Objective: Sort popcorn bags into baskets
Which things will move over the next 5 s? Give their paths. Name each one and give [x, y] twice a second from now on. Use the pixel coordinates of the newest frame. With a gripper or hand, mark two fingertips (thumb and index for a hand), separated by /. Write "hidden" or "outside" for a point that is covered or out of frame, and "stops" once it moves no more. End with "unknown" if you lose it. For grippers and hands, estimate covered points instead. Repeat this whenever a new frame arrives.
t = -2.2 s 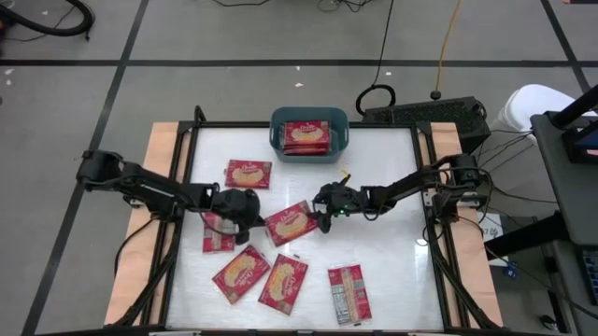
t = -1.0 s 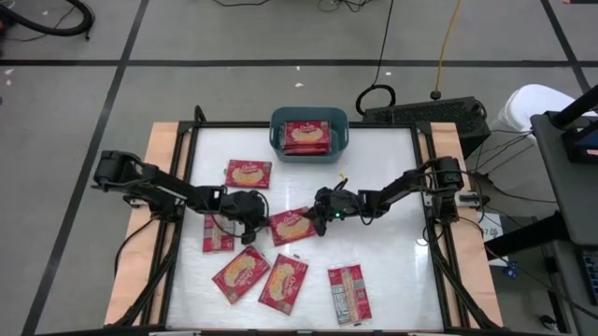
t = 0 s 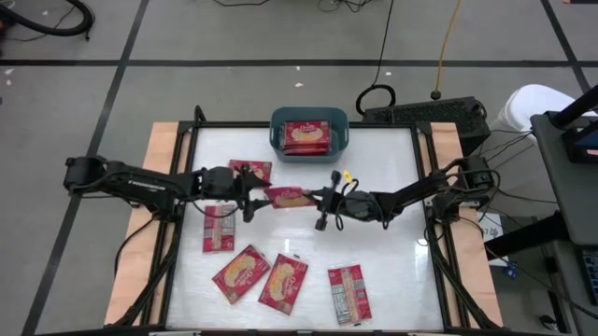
red popcorn bag: [291, 197] [296, 180] [302, 162] [306, 147] [306, 134] [305, 127] [304, 130] [303, 133] stops
red popcorn bag: [349, 295] [349, 295] [349, 295] [349, 295] [349, 295] [349, 295] [349, 295] [349, 295] [349, 295] [349, 295] [343, 275]
robot's left gripper: [272, 186]/[274, 202] [277, 193]/[277, 195] [284, 175]/[284, 176] [292, 132]/[292, 133] [297, 117]/[297, 118] [294, 119]/[294, 120] [284, 105]/[288, 115] [278, 139]/[279, 144] [280, 185]/[279, 190] [280, 198]/[279, 203] [282, 196]/[282, 201]
robot's right gripper: [303, 193]/[303, 193] [303, 193]/[303, 192] [323, 182]/[328, 175] [339, 191]/[346, 182] [339, 204]/[345, 194] [339, 203]/[345, 194] [339, 203]/[344, 194] [338, 203]/[344, 194] [333, 241]/[335, 231] [342, 284]/[343, 277] [334, 258]/[335, 257]

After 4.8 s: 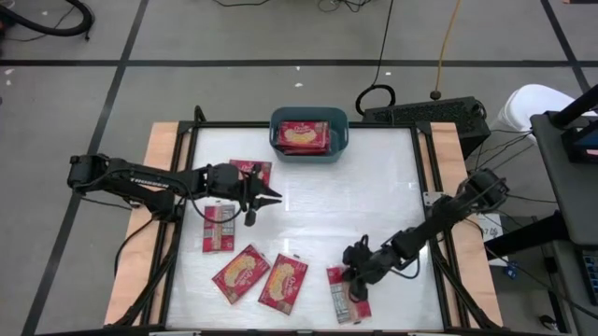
red popcorn bag: [349, 294] [334, 245] [334, 245] [334, 245] [328, 236] [319, 222] [316, 211] [311, 212] [298, 194] [274, 180] [272, 182]
robot's left gripper: [282, 197]/[281, 201] [282, 196]/[282, 201] [281, 200]/[281, 205] [285, 201]/[284, 205] [285, 202]/[285, 206] [291, 209]/[290, 216] [302, 210]/[300, 227] [305, 206]/[304, 215] [300, 198]/[300, 199] [270, 181]/[270, 182] [266, 183]/[266, 184]
robot's right gripper: [340, 278]/[340, 277] [325, 226]/[325, 226] [339, 258]/[340, 252] [343, 271]/[343, 256] [336, 256]/[336, 255] [325, 233]/[325, 233] [323, 215]/[323, 215] [317, 213]/[317, 213] [320, 198]/[322, 194] [315, 195]/[320, 185] [297, 196]/[302, 184]

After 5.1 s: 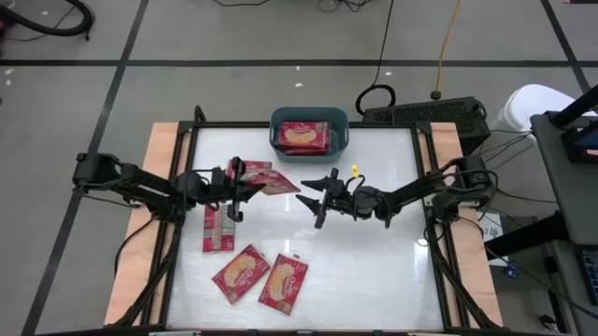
red popcorn bag: [272, 182] [270, 182] [269, 183] [279, 167] [290, 146] [302, 125] [305, 123] [305, 128] [304, 127] [303, 124] [302, 130]
robot's right gripper: [296, 195]/[301, 184] [284, 197]/[286, 187] [285, 194]/[286, 193] [312, 170]/[312, 170] [331, 135]/[331, 135] [323, 126]/[323, 126] [322, 130]/[322, 130] [323, 129]/[324, 129] [322, 126]/[323, 124] [318, 119]/[319, 116] [313, 115]/[314, 112]

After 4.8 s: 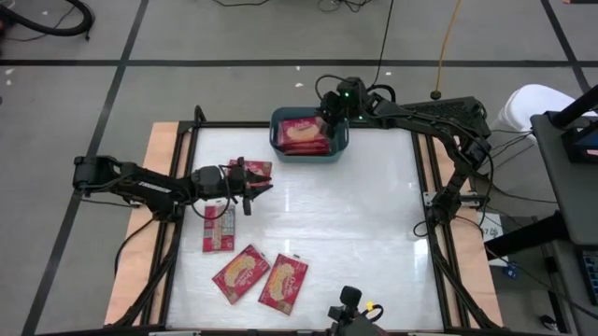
red popcorn bag: [248, 174] [248, 174] [248, 174] [248, 174] [247, 173] [250, 176] [262, 185] [266, 189] [266, 191] [266, 194] [269, 201]
robot's left gripper: [272, 180]/[273, 186] [271, 182]/[272, 189] [261, 188]/[263, 197] [263, 185]/[265, 196] [267, 184]/[268, 189] [267, 188]/[267, 188] [282, 191]/[282, 192] [286, 194]/[286, 194] [287, 201]/[287, 201] [288, 205]/[289, 212] [260, 185]/[264, 196]
robot's right gripper: [315, 113]/[316, 111] [305, 138]/[306, 135] [291, 184]/[291, 181] [297, 195]/[298, 192] [298, 200]/[299, 197] [302, 196]/[303, 193] [298, 192]/[303, 190] [282, 189]/[285, 188] [278, 192]/[280, 192] [280, 186]/[280, 186] [285, 193]/[285, 193]

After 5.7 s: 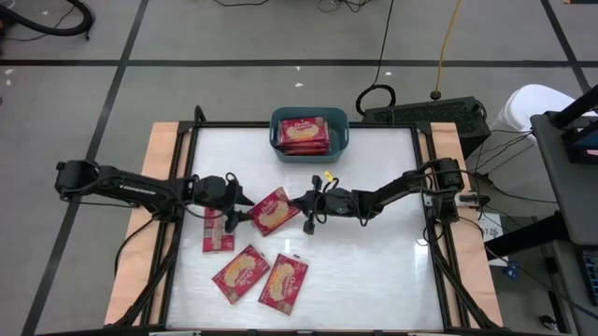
red popcorn bag: [274, 211] [274, 207] [281, 190] [295, 154] [310, 123] [304, 124] [303, 127] [303, 130] stops
human hand: outside outside outside outside outside [251, 304]/[241, 297] [255, 311]/[245, 304] [260, 319]/[250, 314] [266, 328]/[256, 323] [270, 332]/[260, 328] [269, 328]/[259, 323]
robot's left gripper: [255, 205]/[255, 218] [256, 213]/[256, 215] [262, 200]/[262, 201] [269, 151]/[269, 152] [292, 121]/[291, 122] [285, 117]/[285, 118] [286, 102]/[286, 110] [284, 112]/[284, 118] [301, 131]/[301, 145] stops
robot's right gripper: [288, 202]/[288, 202] [287, 200]/[287, 200] [305, 184]/[307, 179] [337, 190]/[344, 180] [341, 206]/[345, 195] stops

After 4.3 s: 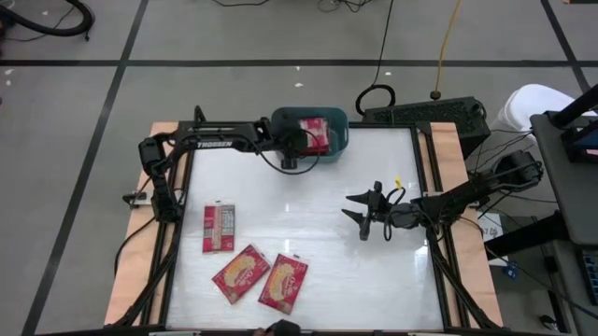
human hand: [270, 333]/[261, 329] [270, 330]/[260, 325] [269, 327]/[259, 321] outside outside [250, 327]/[246, 319] outside outside outside outside outside
robot's left gripper: [301, 135]/[301, 147] [301, 135]/[301, 151] [299, 137]/[299, 150] [300, 138]/[300, 139] [295, 131]/[295, 131] [290, 109]/[290, 109] [292, 120]/[291, 120] [289, 102]/[291, 111] [285, 129]/[287, 135] [279, 178]/[279, 183] [271, 216]/[270, 221]
robot's right gripper: [341, 209]/[345, 198] [341, 209]/[345, 198] [341, 209]/[345, 198] [341, 209]/[345, 198] [342, 209]/[345, 198] [341, 208]/[345, 197] [341, 206]/[346, 195] [341, 206]/[346, 195] [341, 210]/[344, 199] [323, 244]/[324, 232] [306, 274]/[304, 261]

